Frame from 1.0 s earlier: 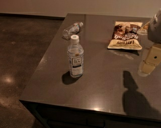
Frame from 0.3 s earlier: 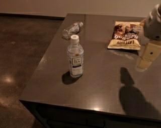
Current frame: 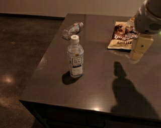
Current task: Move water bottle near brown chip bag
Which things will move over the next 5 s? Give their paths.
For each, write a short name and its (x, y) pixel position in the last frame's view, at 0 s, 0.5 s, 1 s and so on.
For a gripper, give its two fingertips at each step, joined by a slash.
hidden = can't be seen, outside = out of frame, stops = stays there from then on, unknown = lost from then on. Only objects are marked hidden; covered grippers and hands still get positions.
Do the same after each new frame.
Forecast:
robot gripper: (127, 24)/(133, 62) (115, 18)/(123, 53) (102, 15)/(112, 47) (89, 16)/(105, 43) (81, 17)/(103, 41) (79, 18)/(103, 40) (79, 18)/(103, 40) (78, 18)/(102, 38) (76, 18)/(101, 35) (72, 20)/(97, 34) (66, 23)/(92, 35)

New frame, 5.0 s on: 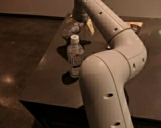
small clear water bottle: (73, 30) (73, 30) (73, 30) (72, 30) (72, 30) (74, 29) (77, 29) (83, 30) (90, 31) (94, 32) (98, 33)
robot gripper: (66, 23)/(92, 35) (63, 25)/(89, 36) (61, 27)/(87, 37) (60, 29)/(83, 38) (64, 33)/(77, 37) (66, 33)/(78, 37) (70, 32)/(80, 36) (75, 32)/(86, 37) (82, 33)/(92, 40) (86, 34)/(97, 41) (89, 35)/(100, 42)

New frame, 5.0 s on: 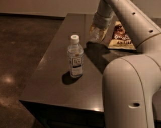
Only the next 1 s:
small clear water bottle: (98, 33) (101, 35) (103, 37)
robot gripper: (89, 35)/(100, 42) (92, 36)/(103, 44) (94, 39)/(106, 46)

